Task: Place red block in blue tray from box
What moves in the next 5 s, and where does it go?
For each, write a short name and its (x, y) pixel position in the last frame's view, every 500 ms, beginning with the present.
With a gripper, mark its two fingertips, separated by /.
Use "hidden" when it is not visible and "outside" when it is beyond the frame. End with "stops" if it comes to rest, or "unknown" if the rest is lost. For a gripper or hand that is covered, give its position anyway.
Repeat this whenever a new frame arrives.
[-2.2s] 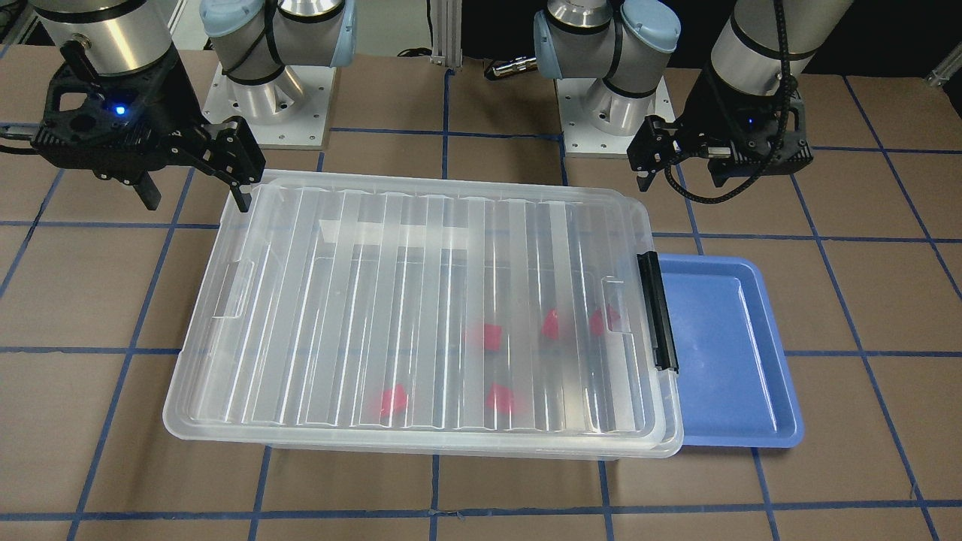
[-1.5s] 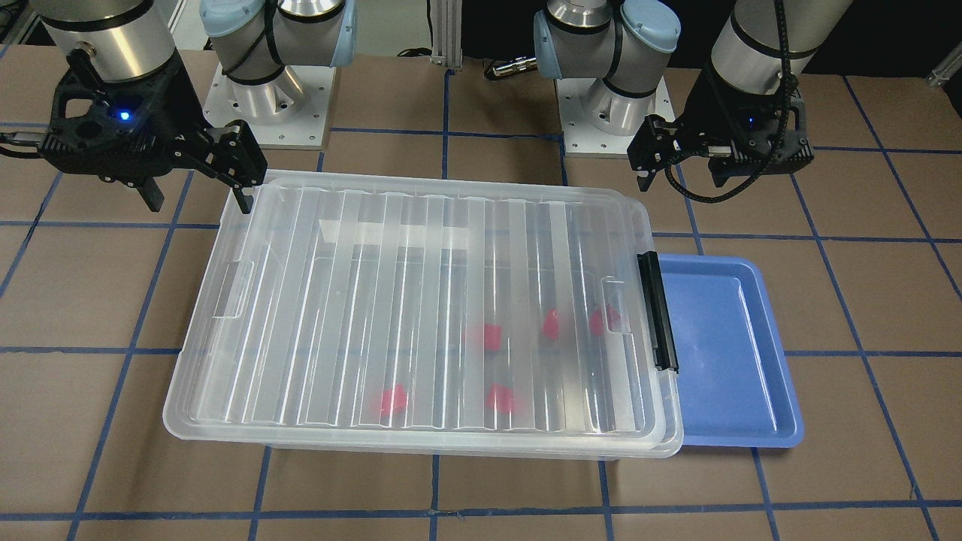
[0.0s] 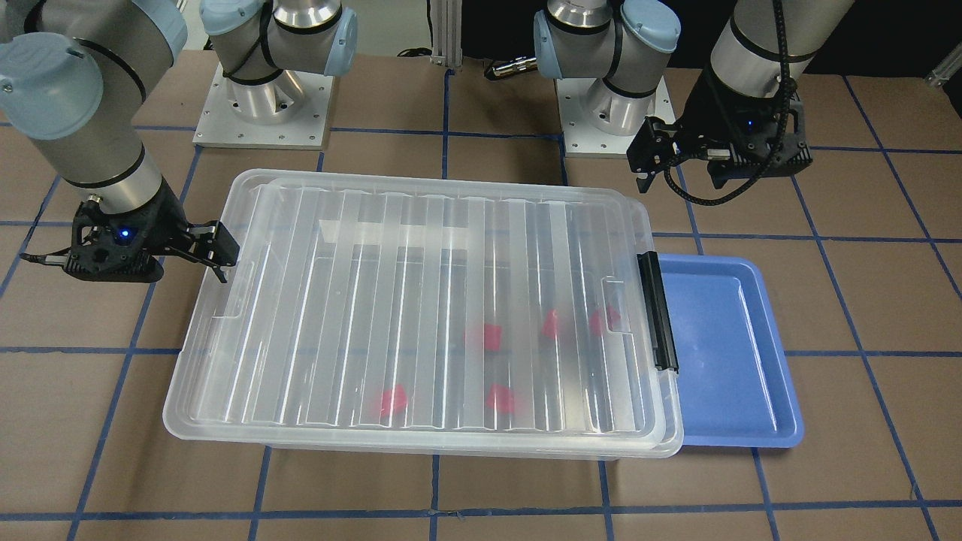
clear plastic box lid: (427, 313) (410, 312) (393, 312) (376, 311) (344, 309) (311, 306) (281, 304) (276, 303) (272, 303) stops
robot's left gripper: (710, 188)/(643, 190) (710, 188)/(643, 190) (710, 188)/(643, 190) (710, 188)/(643, 190) (710, 189)/(643, 191) (712, 197)/(644, 199) (705, 217)/(639, 219) (684, 240)/(618, 240) (648, 270)/(585, 267) (623, 285)/(566, 283) (605, 292)/(555, 289)
robot's right gripper: (224, 276)/(157, 275) (219, 277)/(152, 277) (202, 279)/(134, 279) (179, 279)/(110, 279) (149, 278)/(80, 278) (115, 273)/(45, 273) (88, 269)/(17, 268) (73, 266)/(1, 265) (29, 253)/outside (26, 197)/outside (94, 194)/(7, 192)

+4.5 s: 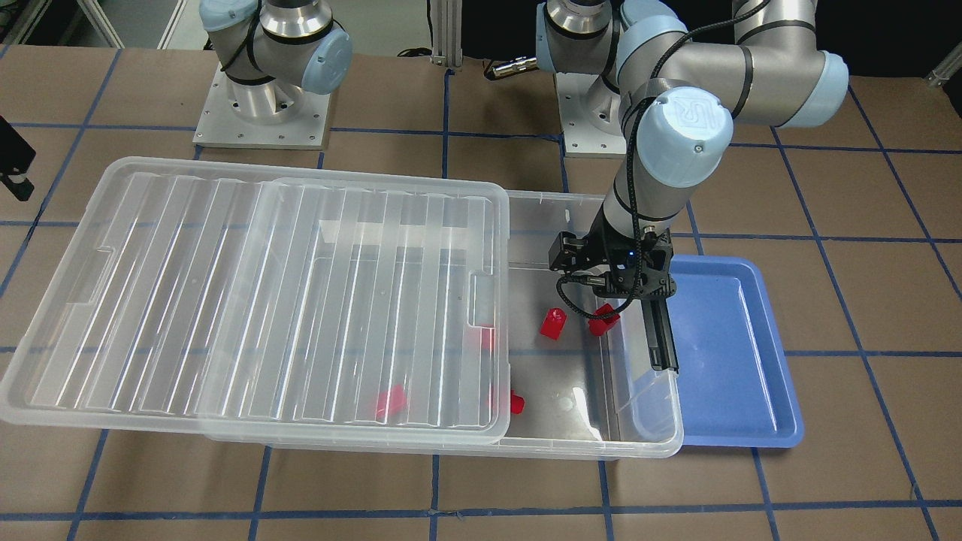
red block: (553, 323) (553, 323) (553, 323) (553, 323) (553, 323) (553, 323) (553, 323) (553, 323) (554, 324) (578, 320) (652, 305)
robot's left gripper: (624, 285)/(567, 282) (605, 292)/(556, 288) (590, 300)/(544, 296) (584, 305)/(541, 301) (581, 313)/(539, 309) (578, 318)/(538, 315) (572, 322)/(538, 319) (560, 323)/(545, 322) (560, 324)/(545, 322) (566, 321)/(550, 320) (586, 292)/(568, 291)
robot's right gripper: (25, 198)/outside (91, 194)/(4, 192) (204, 192)/(121, 190) (249, 191)/(169, 188) stops

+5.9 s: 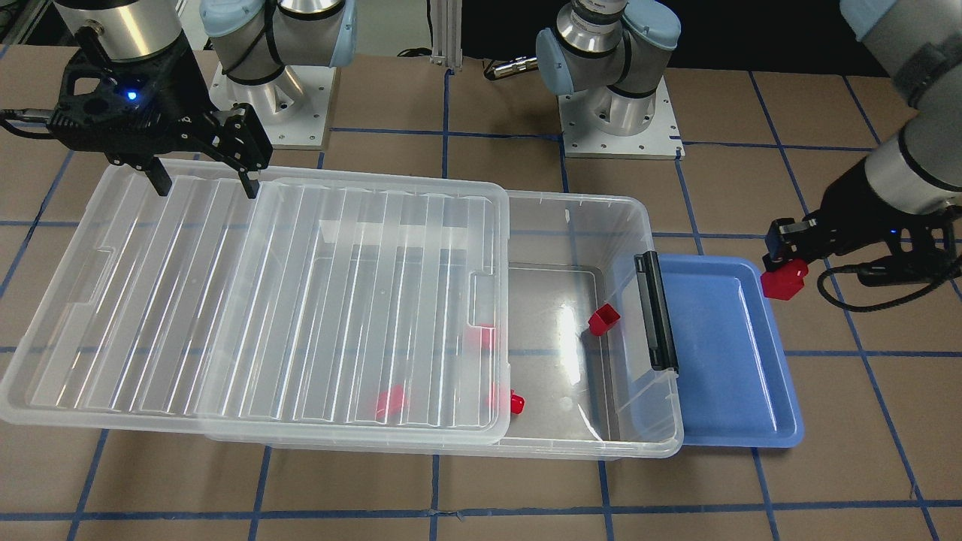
clear plastic box lid: (268, 302) (268, 302) (268, 302) (268, 302) (268, 302) (268, 302) (268, 302) (268, 302) (271, 302) (296, 304) (330, 306)
red block: (783, 280) (767, 299) (750, 318) (736, 334) (732, 335) stops
robot's left gripper: (783, 268)/(766, 269) (785, 299)/(769, 298) (754, 324)/(739, 323) (739, 334)/(725, 333) (740, 336)/(718, 334) (780, 335)/(729, 331) (830, 294)/(767, 291) (784, 228)/(709, 224) (707, 211)/(636, 205) (695, 203)/(626, 196) (701, 200)/(632, 193)
robot's right gripper: (252, 194)/(171, 191) (250, 195)/(170, 192) (218, 203)/(138, 199) (200, 204)/(119, 199) (117, 207)/(33, 207) (47, 215)/outside (34, 248)/outside (44, 255)/outside (61, 262)/outside (85, 268)/(17, 274) (116, 273)/(48, 281)

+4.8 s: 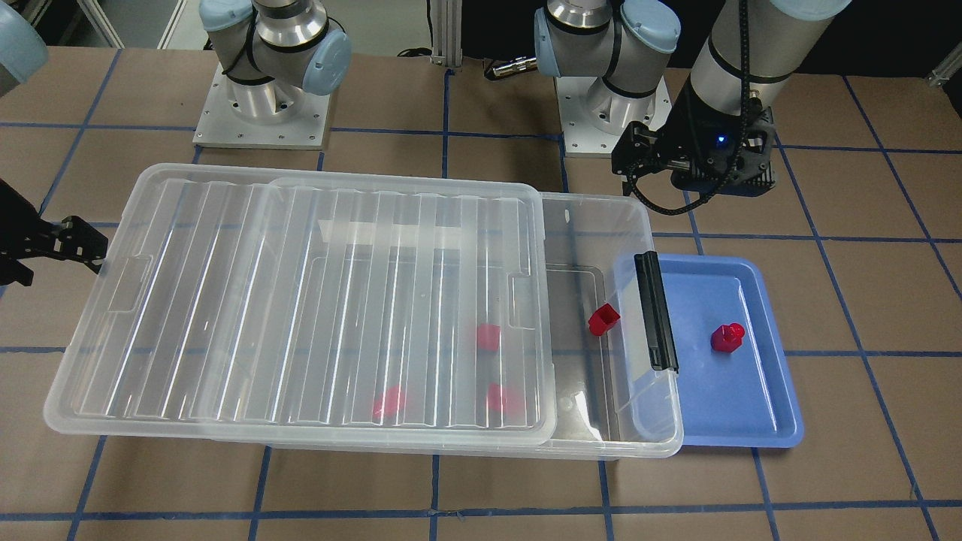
clear plastic box lid: (310, 305) (353, 308) (379, 309) (404, 311) stops
robot's right gripper: (102, 270)/(33, 279) (140, 277)/(71, 285) (172, 279)/(105, 288) (192, 281)/(125, 289) (196, 282)/(129, 290) (184, 282)/(115, 291) (154, 242)/(75, 250) (157, 193)/(73, 198) (248, 191)/(169, 192) (288, 195)/(209, 196) (286, 197)/(207, 197)

